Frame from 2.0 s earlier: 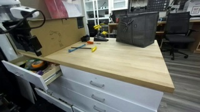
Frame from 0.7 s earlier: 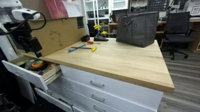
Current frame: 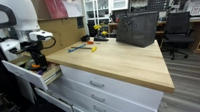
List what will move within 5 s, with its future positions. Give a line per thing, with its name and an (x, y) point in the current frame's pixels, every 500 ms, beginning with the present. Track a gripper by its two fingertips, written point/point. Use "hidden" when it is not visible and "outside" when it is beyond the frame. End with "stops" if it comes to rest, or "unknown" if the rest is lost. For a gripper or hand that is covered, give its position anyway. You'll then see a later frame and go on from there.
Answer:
gripper: (45, 71)/(39, 65) (52, 81)/(48, 74) (58, 92)/(58, 82) (66, 98)/(68, 87) (66, 110)/(71, 97) outside/(76, 101) outside/(81, 104) outside/(89, 105) outside/(93, 102) (92, 111)/(95, 101) (94, 111)/(96, 101)

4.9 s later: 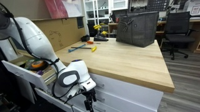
gripper: (93, 111)/(96, 102) (96, 110)/(98, 99) (96, 111)/(98, 100) (97, 111)/(99, 100) (98, 111)/(101, 100) (97, 111)/(100, 101) (96, 111)/(99, 101) (91, 109)/(92, 98) (90, 104)/(91, 94) (83, 109)/(84, 98) outside

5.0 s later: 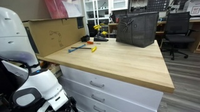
gripper: outside outside/(82, 111) outside/(85, 108) outside/(86, 107) outside/(86, 107) outside/(85, 107) outside/(85, 107) outside/(85, 107) outside/(85, 105) outside/(88, 104) outside/(92, 104)

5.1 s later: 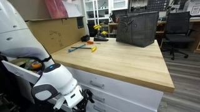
gripper: outside/(93, 104) outside/(96, 103) outside/(97, 102) outside/(99, 101) outside/(100, 100) outside/(99, 100) outside/(100, 100) outside/(100, 100) outside/(100, 100) outside/(101, 101) outside/(102, 101)

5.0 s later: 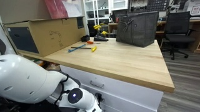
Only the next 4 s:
wide white drawer with metal handle: (101, 98) (101, 98) (101, 99) (100, 99) (100, 100) (100, 101) (99, 102) (98, 102) (98, 103)
gripper: outside/(102, 101) outside/(102, 102) outside/(101, 102) outside/(101, 104) outside/(100, 105) outside/(100, 106) outside/(97, 111) outside/(97, 111) outside

